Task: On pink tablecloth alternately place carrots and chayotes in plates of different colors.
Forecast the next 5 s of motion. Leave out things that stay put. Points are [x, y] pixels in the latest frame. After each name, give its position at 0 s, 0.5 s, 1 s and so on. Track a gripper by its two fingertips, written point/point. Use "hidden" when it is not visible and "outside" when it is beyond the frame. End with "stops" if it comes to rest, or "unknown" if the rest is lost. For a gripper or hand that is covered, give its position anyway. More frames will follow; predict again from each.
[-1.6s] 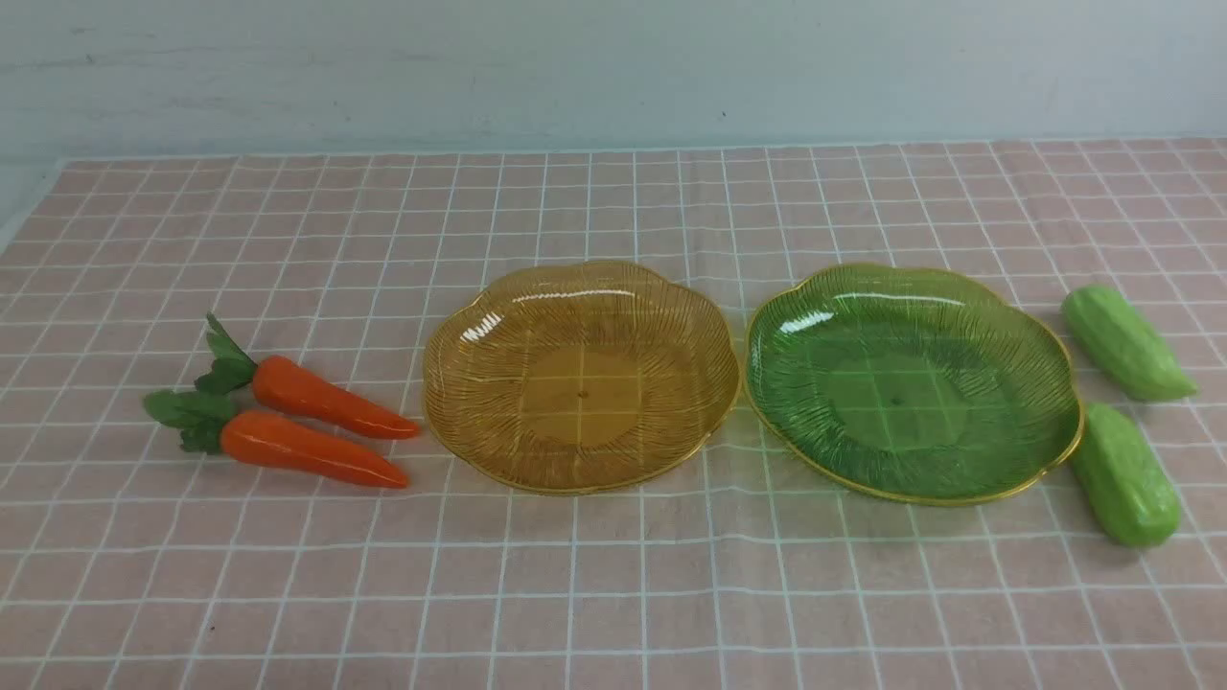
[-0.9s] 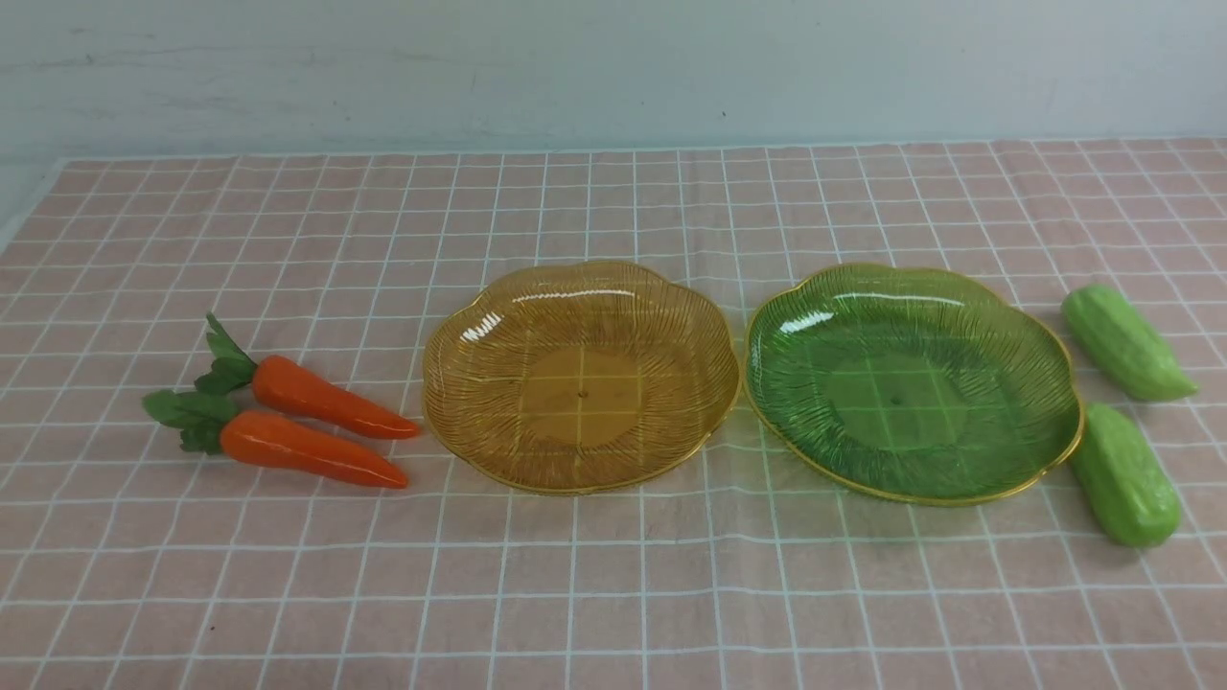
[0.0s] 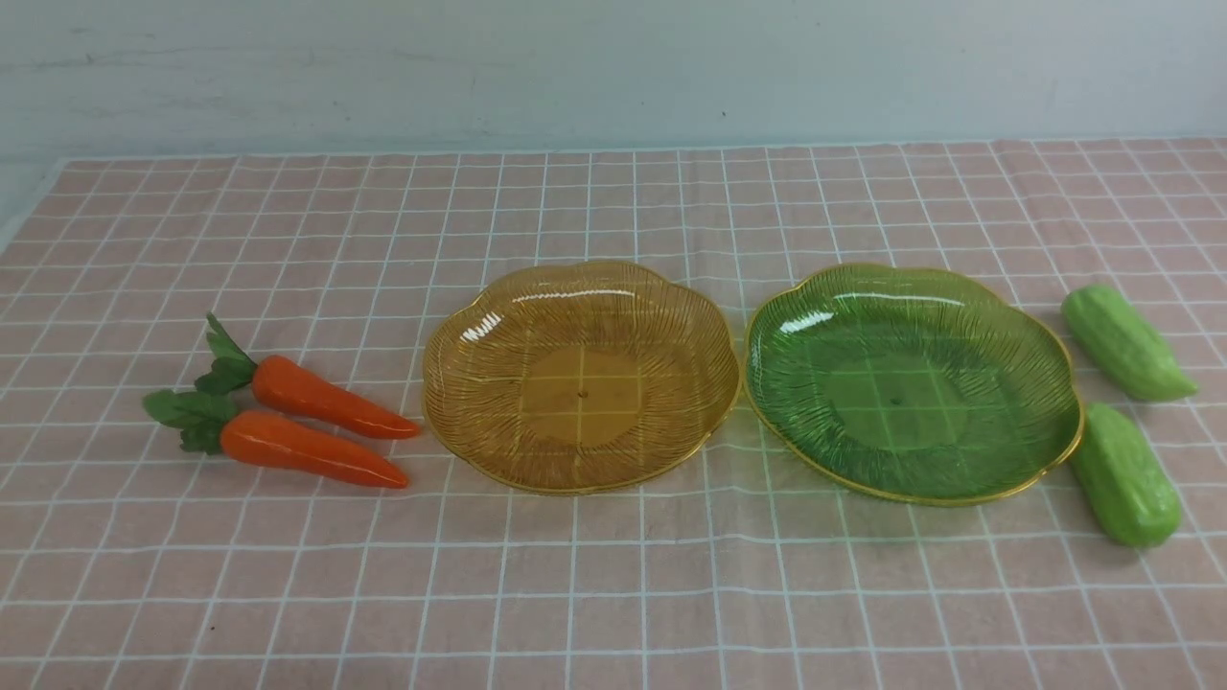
green chayote: [1125, 475] [1125, 475] [1125, 475] [1125, 475] [1125, 475] [1124, 475] [1123, 475] [1048, 376] [902, 352] [820, 398] [827, 402]
robot's left gripper: outside outside [156, 598]/[156, 598] [289, 660]/[289, 660] [267, 673]/[275, 671] stops
robot's right gripper: outside outside outside [1208, 499]/[1209, 499] [1184, 474]/[1193, 475] [1098, 493]/[1188, 498] [1111, 520]/[1169, 522] [973, 350]/[1023, 360] [858, 371]/[923, 371] [1064, 325]/[1146, 326] [1095, 375]/[1169, 375]

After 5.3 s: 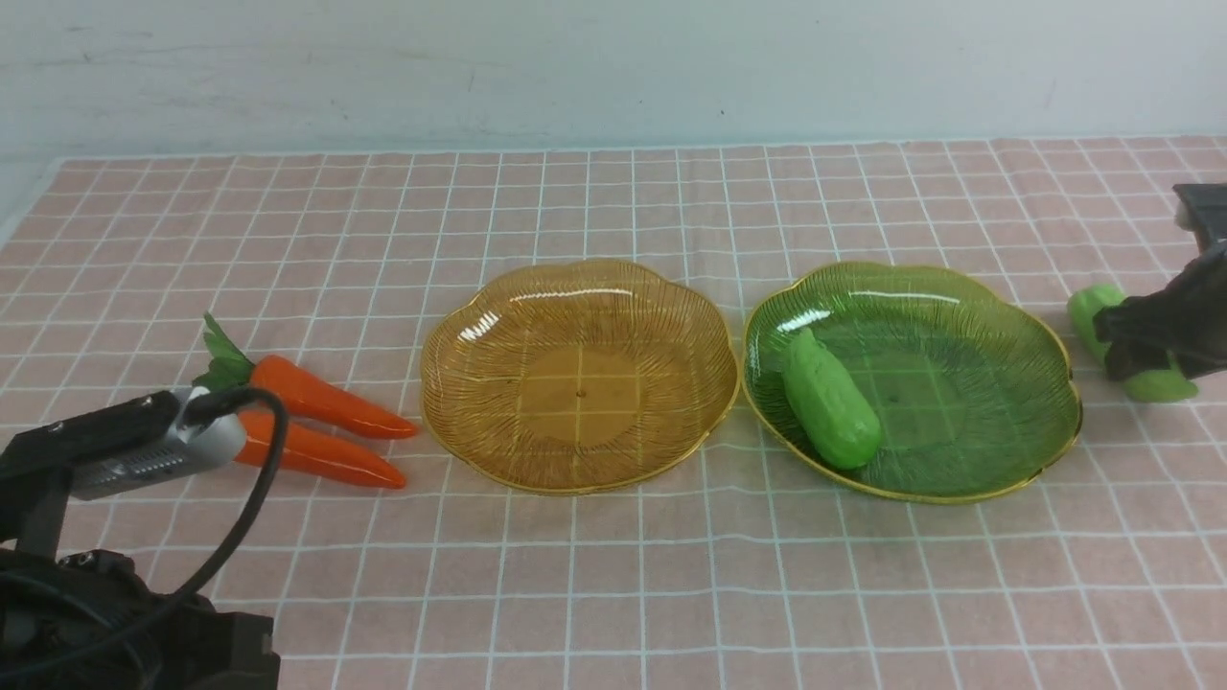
orange carrot with green leaves: [284, 443] [284, 443] [284, 443] [284, 443] [284, 443] [284, 441] [285, 439] [286, 437] [282, 444] [256, 425] [281, 382]
green chayote: [1129, 343] [1044, 351] [958, 359] [937, 373] [958, 391] [966, 399] stops
robot's left gripper: [268, 682]/[275, 680] [268, 686]/[275, 684] [266, 686]/[275, 684] [183, 585]/[250, 558] [274, 462]/[320, 410] [313, 465]/[353, 415] [315, 479]/[355, 430] [327, 473]/[348, 424] [328, 480]/[340, 430] [319, 517]/[333, 495] [266, 360]/[289, 343]
robot's right gripper: [1111, 383]/[1165, 382] [1102, 300]/[1157, 309] [912, 345]/[961, 346] [928, 366]/[1012, 359] [940, 385]/[1028, 380] [937, 385]/[1025, 381] stops

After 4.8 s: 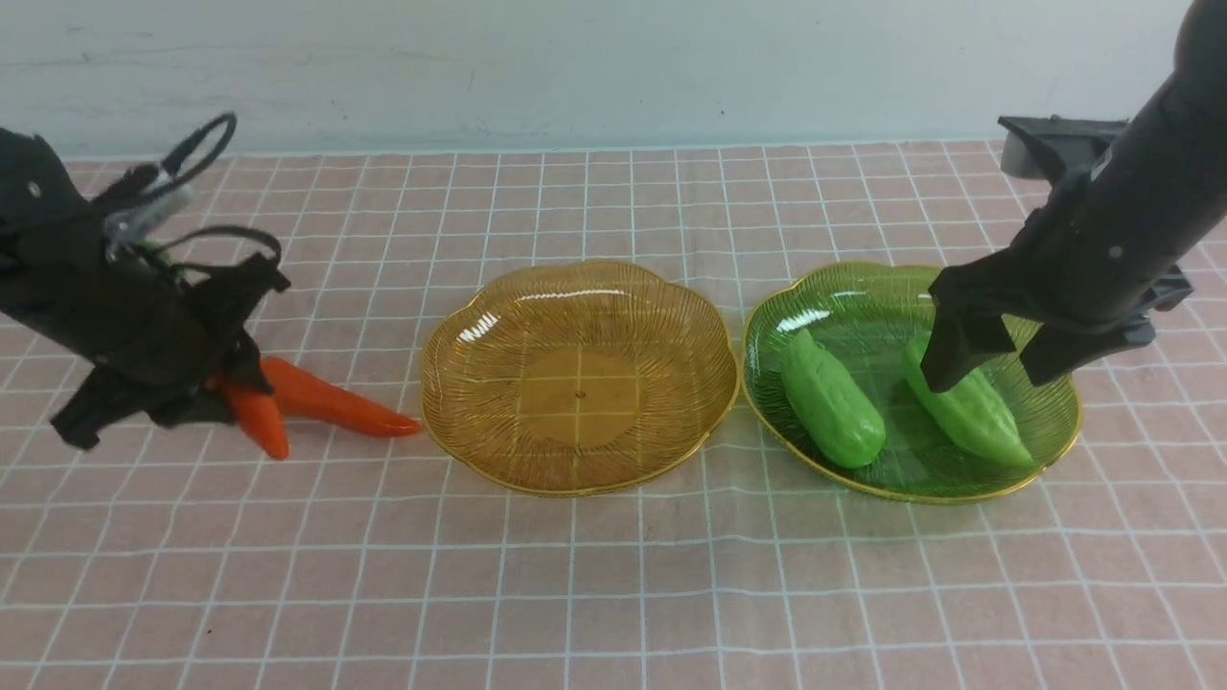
orange carrot with green leaves: [232, 385] [378, 376] [525, 367] [546, 367] stops
orange carrot with green leaves: [303, 389] [303, 389] [303, 389] [303, 389] [303, 389] [303, 389] [303, 389] [303, 389] [302, 383] [288, 293] [454, 318]
robot's left gripper: [259, 459]/[279, 440] [467, 341]/[492, 331] [414, 318]/[488, 295] [286, 337]/[352, 296] [327, 403]/[388, 362] [337, 398]/[397, 356] [297, 402]/[349, 372] [273, 441]/[341, 396] [295, 437]/[346, 395] [269, 405]/[294, 396] [532, 341]/[559, 337]
robot's right gripper: [933, 386]/[1019, 381] [928, 385]/[1014, 381] [921, 384]/[1006, 382] [920, 384]/[1006, 382] [920, 384]/[1006, 382] [921, 384]/[1006, 382] [920, 384]/[1006, 382] [919, 384]/[1005, 382] [917, 383]/[1003, 382] [915, 383]/[1001, 382] [971, 327]/[1022, 322]

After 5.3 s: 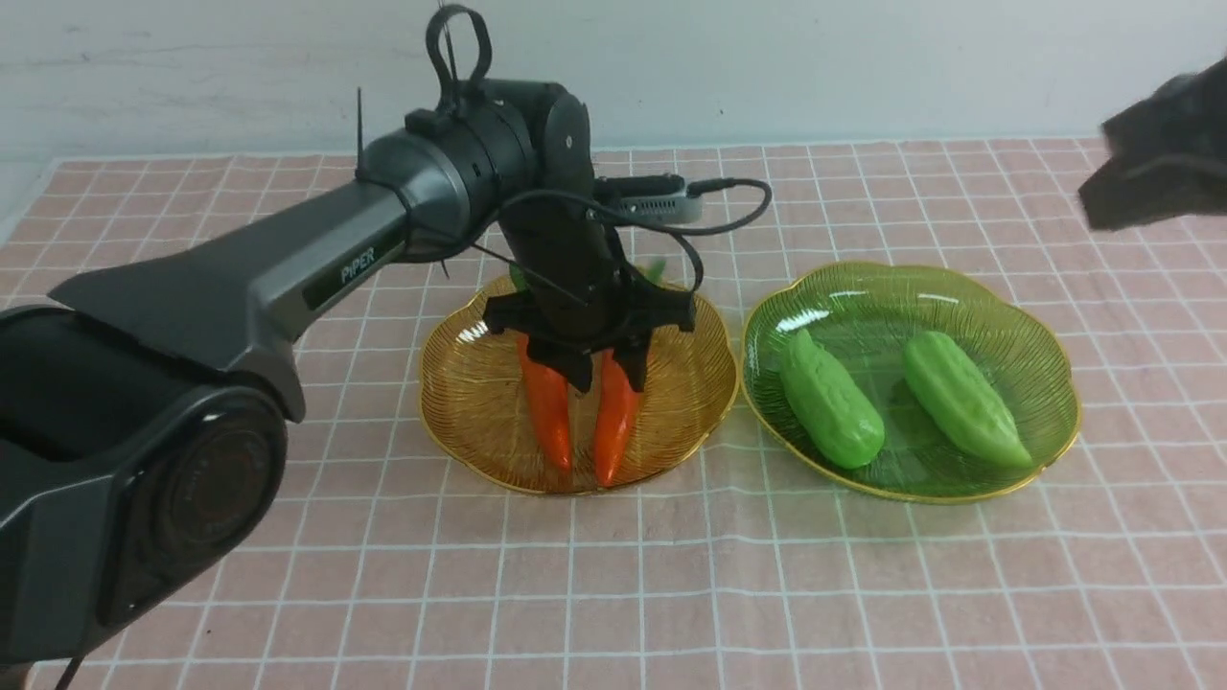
robot's left gripper: [607, 389]/[654, 387] [617, 349]/[657, 350] [670, 155]/[670, 155] [507, 287]/[507, 287] [504, 291]/[504, 291] [500, 289]/[500, 289] [325, 239]/[325, 239] [106, 652]/[106, 652] outside outside [56, 620]/[56, 620]
robot's right gripper: [1110, 196]/[1126, 194] outside outside outside outside outside outside outside outside outside outside

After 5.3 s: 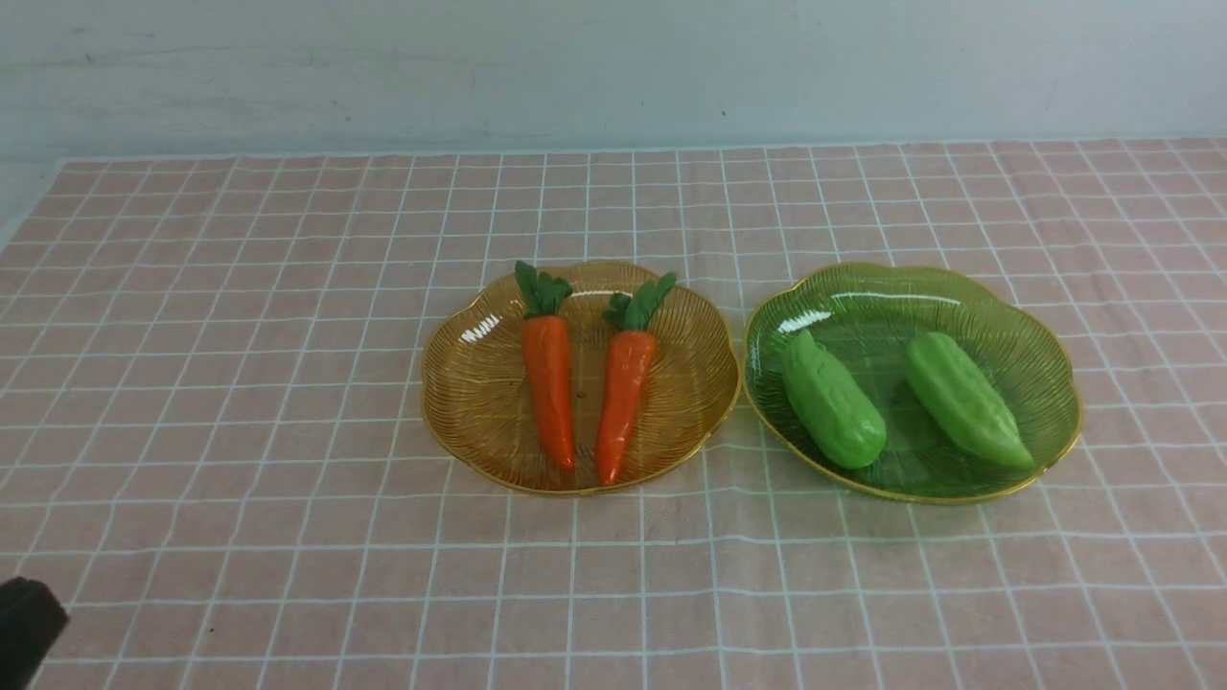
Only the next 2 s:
robot's left gripper: [133, 684]/[133, 684] outside outside stops

